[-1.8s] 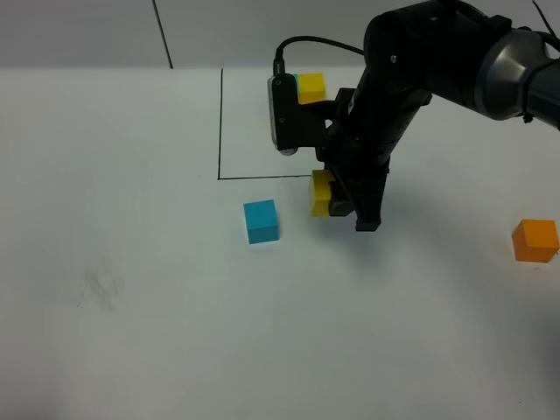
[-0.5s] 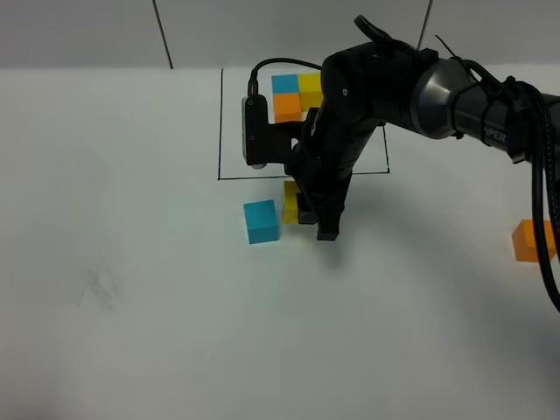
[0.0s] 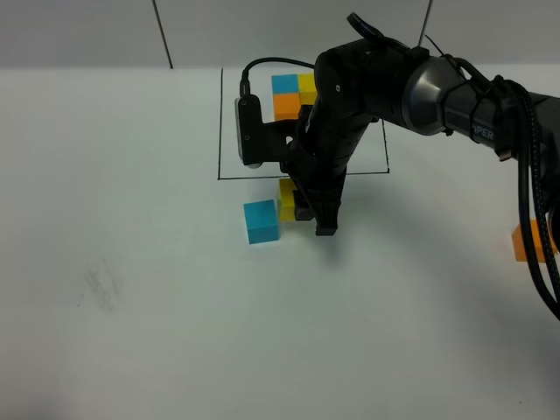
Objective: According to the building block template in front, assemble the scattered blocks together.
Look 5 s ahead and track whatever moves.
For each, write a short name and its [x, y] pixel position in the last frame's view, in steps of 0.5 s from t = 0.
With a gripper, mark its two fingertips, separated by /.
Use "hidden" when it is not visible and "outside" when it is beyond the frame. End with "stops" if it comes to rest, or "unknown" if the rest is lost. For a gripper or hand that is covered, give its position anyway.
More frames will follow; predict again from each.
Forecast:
yellow block: [295, 199] [295, 203] [292, 203] [289, 209] [291, 221] stops
black gripper: [303, 216]/[299, 188] [304, 220]/[299, 192] [301, 219]/[297, 191] [299, 225]/[294, 197] [300, 236]/[296, 209] [299, 237]/[295, 209] [298, 238]/[294, 210] [297, 241]/[295, 209] [301, 239]/[300, 195] [319, 213]/[318, 176] [363, 182]/[366, 151]

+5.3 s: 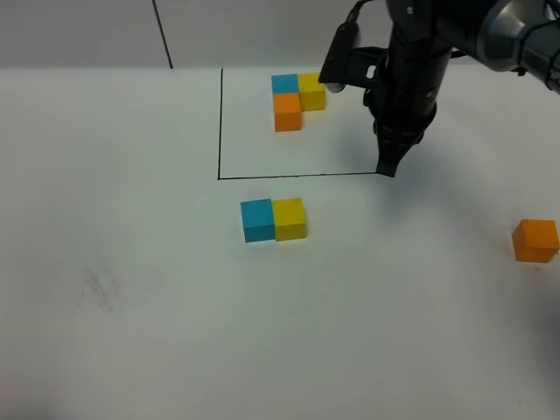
orange block: [536, 241] [536, 241] [536, 241] [536, 241] [536, 241] [536, 241] [539, 241] [543, 202] [476, 214] [391, 241] [311, 265]
black gripper: [388, 165]/[394, 137] [490, 180]/[505, 156] [538, 228]/[558, 207] [525, 230]/[558, 217] [512, 233]/[558, 228] [508, 249]/[558, 245] [517, 251]/[558, 246] [522, 214]/[558, 208] [471, 231]/[479, 210] [407, 264]/[378, 225] [326, 299]/[298, 254]

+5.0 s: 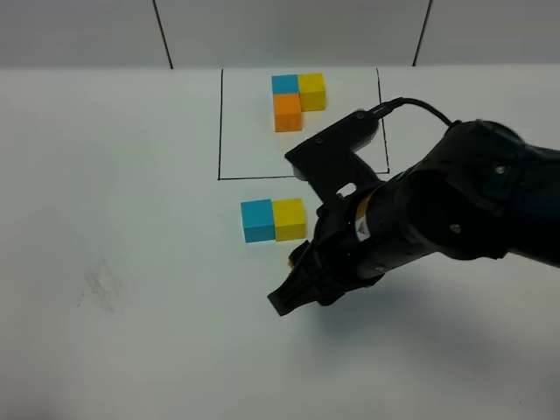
orange block: [311, 265] hidden [263, 245] [263, 246] [263, 248] [263, 247] [263, 243] stops
black gripper: [326, 299]/[298, 254] [269, 287]/[247, 251] [247, 272]/[273, 240] [244, 268]/[280, 242] [243, 265]/[282, 246] [241, 262]/[284, 248] [238, 256]/[286, 246] [235, 252]/[288, 244] [235, 252]/[287, 243] [238, 255]/[288, 245] [239, 255]/[289, 244]

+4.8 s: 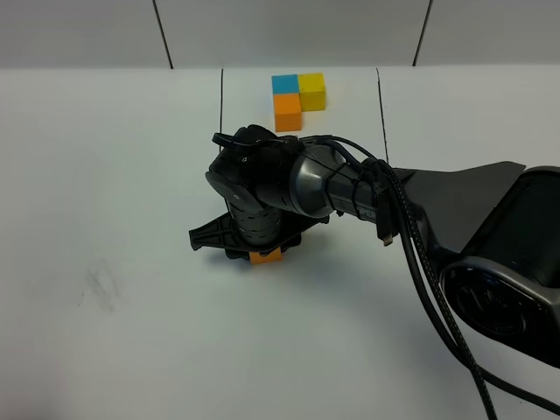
black gripper: [239, 255]/[289, 244] [240, 255]/[290, 244] [242, 257]/[292, 245] [242, 257]/[292, 245] [243, 259]/[293, 246] [241, 257]/[291, 244] [230, 258]/[303, 239] [232, 259]/[304, 238] [221, 242]/[302, 218] [232, 239]/[293, 218] [243, 236]/[284, 219]

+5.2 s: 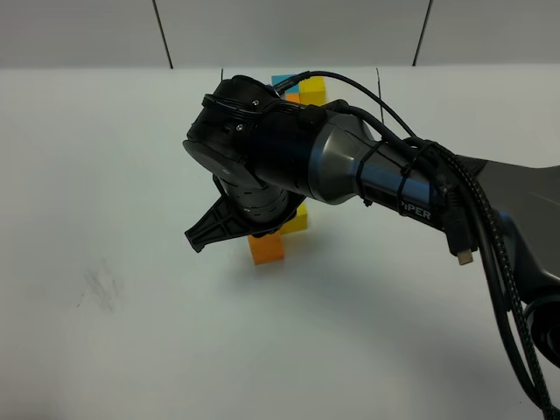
black gripper: [247, 234]/[280, 219] [280, 197]/[295, 180] [368, 165]/[373, 148] [459, 145]/[458, 129] [544, 201]/[551, 184] outside outside outside outside outside outside

